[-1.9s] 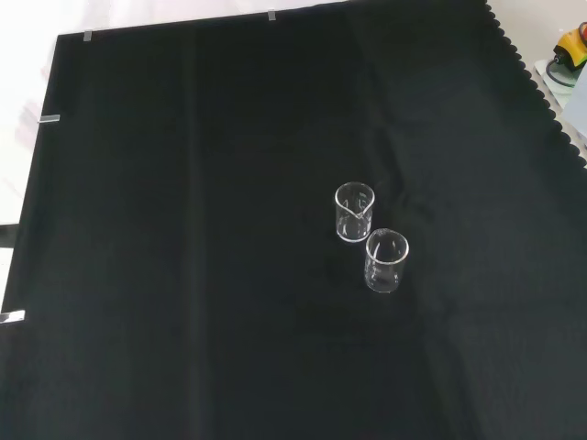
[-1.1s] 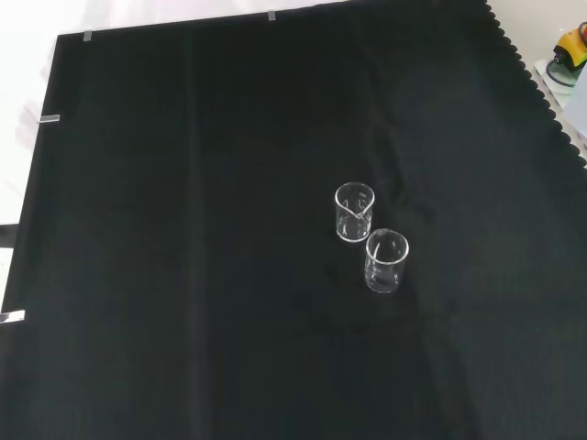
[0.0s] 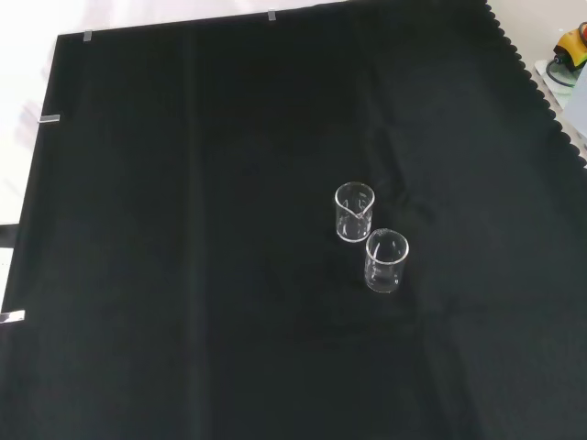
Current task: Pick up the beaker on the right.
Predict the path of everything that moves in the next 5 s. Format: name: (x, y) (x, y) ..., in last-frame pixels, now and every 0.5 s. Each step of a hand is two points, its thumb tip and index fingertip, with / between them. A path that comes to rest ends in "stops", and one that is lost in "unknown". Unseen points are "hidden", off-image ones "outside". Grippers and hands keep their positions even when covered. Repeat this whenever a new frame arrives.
white and black robot hand: outside (456, 15)/(385, 0) (429, 47)/(353, 18) (416, 65)/(341, 43) (403, 84)/(328, 68) (390, 114)/(318, 109) (385, 133)/(314, 134) (385, 147)/(315, 155) (386, 161)/(317, 171) (386, 172)/(320, 183) (388, 179)/(321, 191)

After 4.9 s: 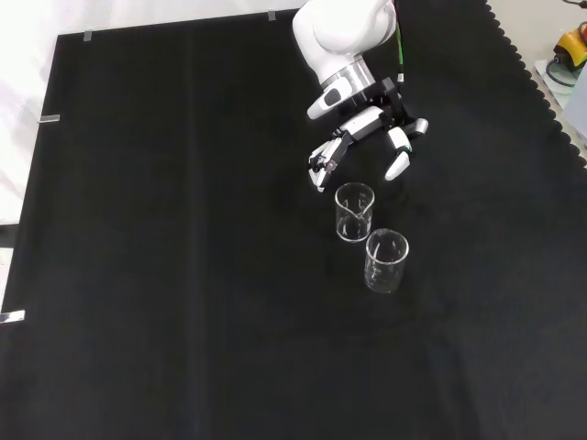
white and black robot hand: (388, 178)/(321, 190) (390, 184)/(322, 196) (389, 190)/(321, 202) (387, 197)/(321, 209) (386, 202)/(320, 214) (386, 202)/(321, 215) (385, 203)/(321, 216) (385, 206)/(322, 218) (384, 207)/(321, 220) (382, 209)/(321, 221) (380, 211)/(322, 221)

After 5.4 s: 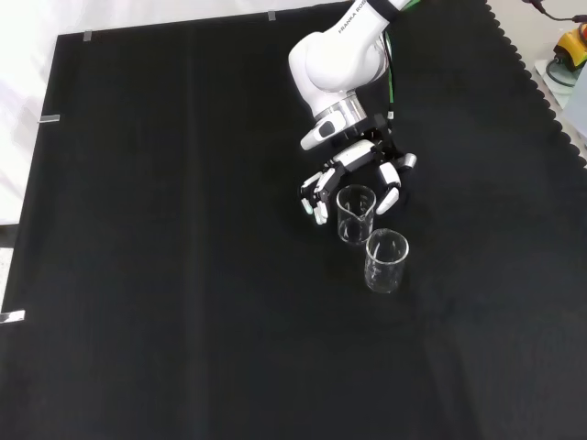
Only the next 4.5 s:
clear glass beaker: (356, 214) (356, 214) (356, 214) (356, 214) (357, 212) (359, 206) (361, 200) (364, 194) (369, 188) (374, 183)
white and black robot hand: (379, 212)/(322, 222) (380, 213)/(323, 225) (380, 215)/(324, 226) (380, 215)/(330, 226) (381, 214)/(335, 223) (386, 209)/(337, 215) (390, 204)/(338, 208) (393, 196)/(341, 202) (400, 189)/(347, 196) (405, 185)/(351, 192)

